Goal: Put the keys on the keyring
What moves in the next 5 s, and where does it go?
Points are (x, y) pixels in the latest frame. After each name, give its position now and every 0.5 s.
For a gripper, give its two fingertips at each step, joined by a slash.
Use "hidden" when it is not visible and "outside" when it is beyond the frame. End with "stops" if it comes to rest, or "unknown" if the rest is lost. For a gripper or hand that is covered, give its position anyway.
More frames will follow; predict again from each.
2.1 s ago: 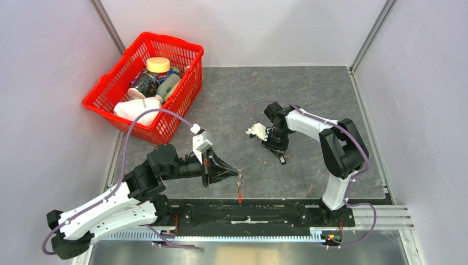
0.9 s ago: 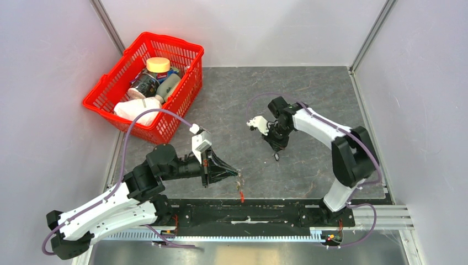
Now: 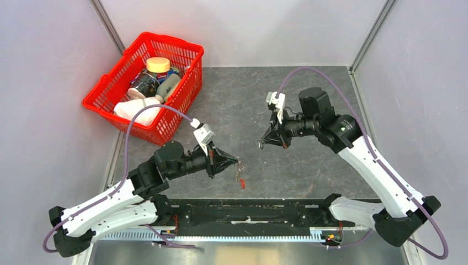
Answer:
keyring with red tag: (241, 173) (239, 168) (238, 164) (237, 161) (236, 160) (236, 160) (235, 160) (232, 163) stops
key with black tag: (261, 144) (253, 147) (244, 150) (238, 152) (238, 151) (238, 150) (238, 151) (238, 154) stops
robot's left gripper: (238, 159)/(238, 159) (236, 150)/(236, 150) (234, 147)/(234, 147) (233, 147)/(233, 147) stops
robot's right gripper: (260, 141)/(260, 141) (249, 150)/(249, 150) (240, 149)/(240, 149) (237, 145)/(237, 145) (236, 143)/(236, 143) (235, 143)/(235, 143) (236, 144)/(236, 144) (238, 149)/(238, 149) (239, 155)/(240, 152) (241, 146)/(243, 135) (239, 149)/(240, 139)

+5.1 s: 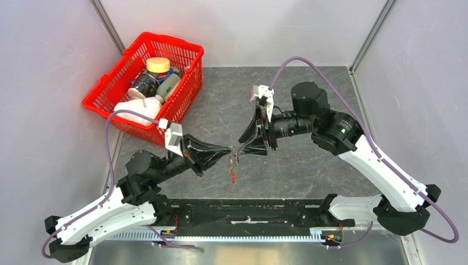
keyring with red tag: (233, 164) (234, 164) (234, 165) (235, 166) (239, 177) (244, 187) (245, 192) stops
key with black tag: (236, 157) (236, 157) (237, 157) (238, 159) (243, 169) (248, 179) (249, 185) (246, 183) stops
robot's left gripper: (231, 149)/(231, 149) (231, 148)/(231, 148) (232, 148)/(232, 148) (232, 148)/(232, 148) (232, 156)/(233, 163) (238, 165)/(239, 173) (241, 170)/(242, 177) stops
robot's right gripper: (238, 150)/(239, 140) (235, 151)/(235, 144) (235, 151)/(235, 148) (235, 149)/(235, 149) (241, 158)/(241, 158) (251, 175)/(251, 175) (247, 179)/(247, 179) (244, 177)/(244, 177) stops

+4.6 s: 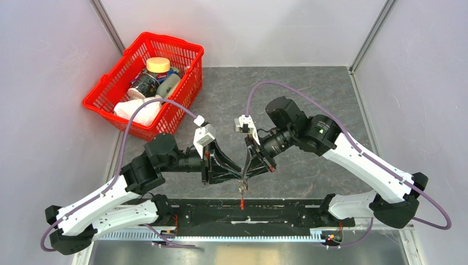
keyring with red tag: (243, 192) (241, 190) (241, 191) (241, 189) (240, 187) (239, 183) (239, 179) (237, 175) (236, 170) stops
key with black tag: (246, 185) (246, 184) (246, 183) (245, 182) (243, 180) (242, 176) (242, 171) (240, 167) (239, 162) stops
robot's left gripper: (242, 171)/(242, 175) (242, 170)/(243, 175) (242, 173)/(242, 173) (243, 172)/(243, 172) (239, 172)/(239, 172) (238, 166)/(238, 166) (237, 163)/(237, 163) (235, 156)/(235, 156) (234, 149)/(234, 149) stops
robot's right gripper: (243, 178)/(243, 178) (242, 176)/(242, 176) (243, 175)/(243, 175) (243, 174)/(243, 174) (244, 172)/(242, 162) (242, 169)/(241, 161) (241, 165)/(241, 165) (239, 159)/(239, 159) (239, 153)/(239, 153) stops

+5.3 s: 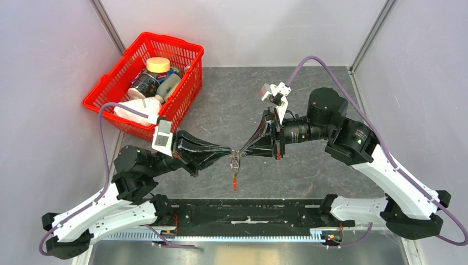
keyring with red tag: (235, 169) (232, 169) (231, 168) (231, 166) (231, 166) (230, 165) (230, 166) (229, 166) (241, 185) (239, 193) (239, 195)
key with black tag: (238, 160) (238, 160) (237, 159) (236, 158) (235, 157) (235, 157) (234, 158) (235, 159) (246, 178) (248, 185) (246, 187)
robot's left gripper: (232, 148)/(232, 148) (232, 148)/(232, 148) (230, 145)/(230, 145) (229, 145)/(229, 145) (229, 145)/(229, 145) (229, 145)/(229, 145) (228, 145)/(228, 145) (227, 145)/(227, 145) (220, 157)/(220, 164) (237, 174)/(238, 180) (237, 176)/(237, 183)
robot's right gripper: (239, 152)/(239, 152) (239, 154)/(239, 154) (240, 159)/(239, 155) (238, 151)/(238, 145) (234, 150)/(234, 144) (233, 150)/(233, 145) (230, 150)/(230, 147) (230, 151)/(230, 151) (243, 170)/(243, 170) (245, 179)/(245, 179) (242, 180)/(242, 180)

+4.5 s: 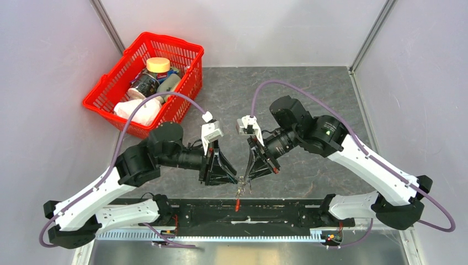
keyring with red tag: (239, 193) (239, 195) (239, 196) (238, 196) (237, 197) (233, 197) (231, 196) (231, 194) (230, 192) (229, 189) (229, 186)
key with black tag: (249, 186) (246, 187) (245, 188) (243, 189) (242, 190) (239, 189) (236, 187) (236, 185) (235, 184) (234, 182) (233, 179)
robot's left gripper: (237, 174)/(238, 180) (237, 176)/(237, 183) (237, 178)/(238, 182) (238, 179)/(238, 182) (238, 181)/(238, 181) (233, 182)/(233, 182) (231, 180)/(231, 180) (232, 177)/(232, 177) (230, 175)/(230, 175) (229, 172)/(229, 172) (230, 166)/(230, 166)
robot's right gripper: (245, 179)/(245, 179) (241, 180)/(241, 180) (240, 180)/(240, 180) (239, 182)/(239, 182) (239, 183)/(239, 183) (239, 184)/(237, 179) (240, 180)/(238, 173) (237, 178)/(235, 173) (235, 176)/(234, 174) (233, 177)/(233, 177) (234, 173)/(234, 173)

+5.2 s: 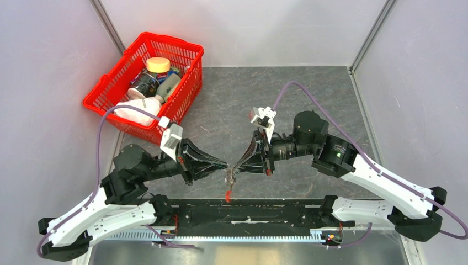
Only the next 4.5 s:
keyring with red tag: (229, 183) (217, 174) (211, 168) (210, 166) (209, 165) (206, 166) (202, 167) (206, 171) (214, 173) (219, 173)
key with black tag: (233, 176) (227, 170) (224, 165) (219, 162) (215, 160) (212, 161) (209, 162) (211, 165) (217, 167) (224, 165)
robot's left gripper: (227, 163)/(227, 163) (221, 152)/(221, 152) (215, 146)/(215, 146) (211, 143)/(211, 143) (210, 142)/(210, 142) (208, 143)/(208, 143) (207, 144)/(207, 144) (205, 149)/(205, 149) (210, 151)/(210, 151) (218, 152)/(218, 152)
robot's right gripper: (233, 170)/(233, 170) (227, 162)/(227, 162) (220, 156)/(220, 156) (218, 152)/(218, 152) (214, 152)/(214, 152) (210, 154)/(210, 154) (209, 153)/(209, 153) (212, 155)/(212, 155) (216, 156)/(216, 156) (225, 155)/(225, 155)

